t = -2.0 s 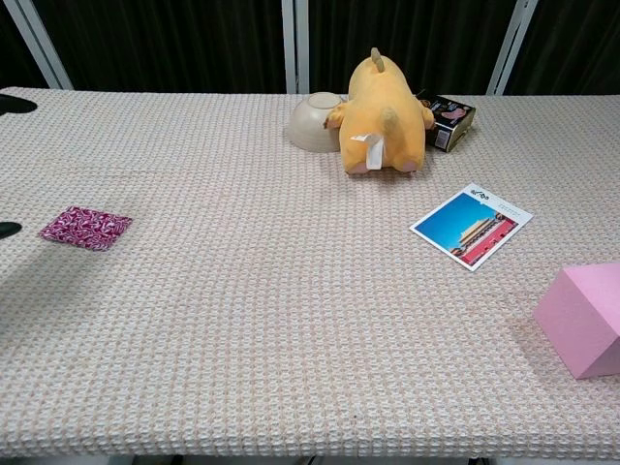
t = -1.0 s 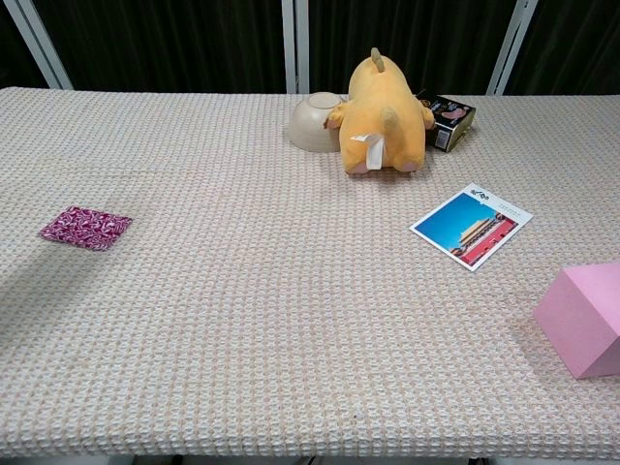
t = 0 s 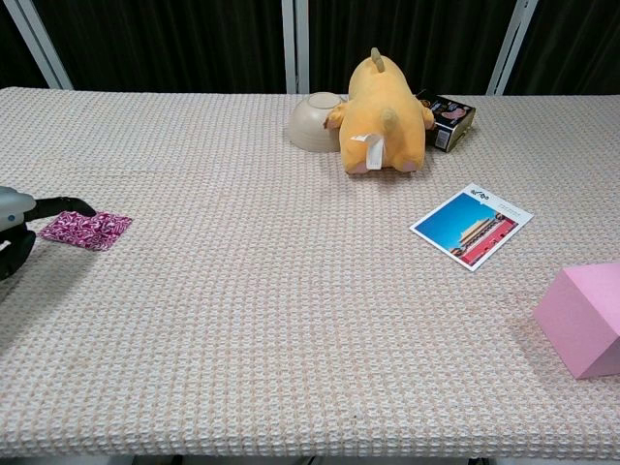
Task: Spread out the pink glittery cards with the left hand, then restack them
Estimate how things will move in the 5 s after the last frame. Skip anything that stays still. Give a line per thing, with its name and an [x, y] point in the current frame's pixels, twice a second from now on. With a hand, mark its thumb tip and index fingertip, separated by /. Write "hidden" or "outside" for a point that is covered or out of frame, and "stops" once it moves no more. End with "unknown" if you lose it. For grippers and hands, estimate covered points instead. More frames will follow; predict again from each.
pink glittery card: [85, 228] [76, 236] [50, 263] [21, 288] [14, 296] stops
pink glittery card: [86, 229] [83, 233] [72, 245] [70, 247] [70, 247] [72, 247] [85, 251] [95, 266] stops
left robot hand: [32, 235]/[94, 214] [25, 251]/[85, 232] [2, 281]/[64, 259] [0, 299]/[37, 277] [1, 278]/[38, 257] [11, 250]/[71, 239] [47, 259]/[103, 250] [74, 275]/[132, 267] [67, 255]/[129, 245] [0, 269]/[55, 255] [0, 279]/[40, 266]

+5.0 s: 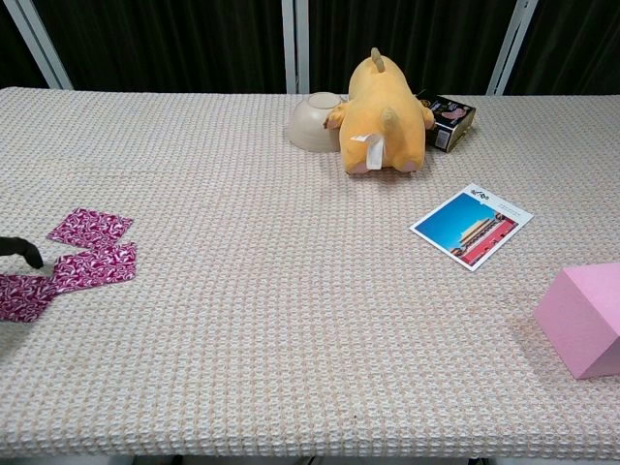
pink glittery card: [95, 266] [99, 266] [122, 270] [139, 275] stops
pink glittery card: [90, 229] [90, 229] [90, 229] [90, 229] [90, 229] [90, 229] [90, 229] [93, 230] [95, 224] [12, 241] [2, 291]
left robot hand: [0, 279]/[40, 266] [19, 270]/[76, 267] [48, 275]/[103, 270] [60, 259]/[111, 240] [50, 224]/[93, 168] [62, 241]/[116, 181] [71, 250]/[118, 203] [78, 248]/[113, 213] [77, 240]/[111, 205] [0, 261]/[27, 222] [0, 310]/[12, 267]

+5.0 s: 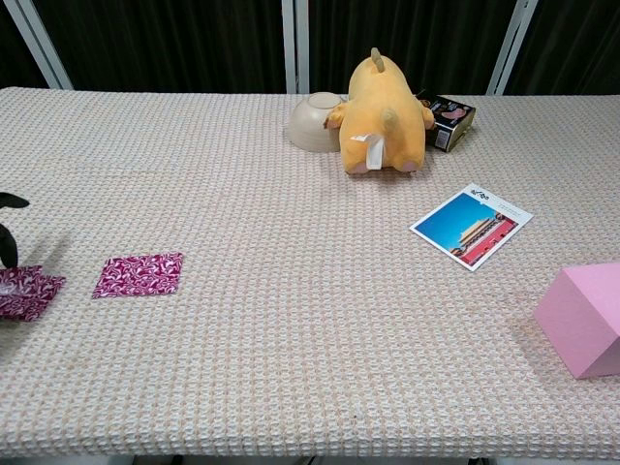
pink glittery card: [139, 275] [139, 275] [139, 275] [139, 275] [139, 275] [139, 275] [141, 274] [140, 275] [138, 276] [110, 271] [53, 278]
pink glittery card: [2, 291] [8, 292] [14, 293] stops
left robot hand: [0, 310]/[12, 267] [0, 312]/[25, 268] [0, 313]/[36, 261] [0, 308]/[44, 248] [40, 289]/[93, 226] [111, 303]/[158, 242] [117, 298]/[159, 245] [118, 298]/[152, 253] [116, 298]/[148, 253] [87, 294]/[121, 247] [25, 301]/[65, 251]

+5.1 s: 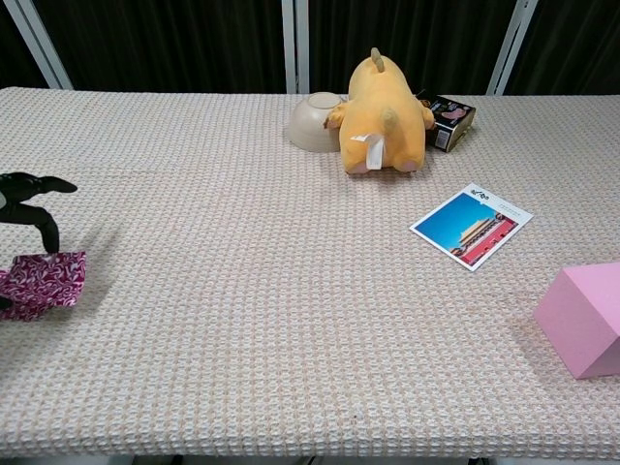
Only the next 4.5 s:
pink glittery card: [41, 280] [17, 291] stops
left robot hand: [12, 303]/[53, 253] [0, 313]/[28, 265] [0, 314]/[29, 264] [0, 315]/[45, 255] [0, 315]/[52, 257] [0, 316]/[48, 268] [0, 315]/[47, 265] [0, 303]/[41, 236] [0, 286]/[19, 211] outside

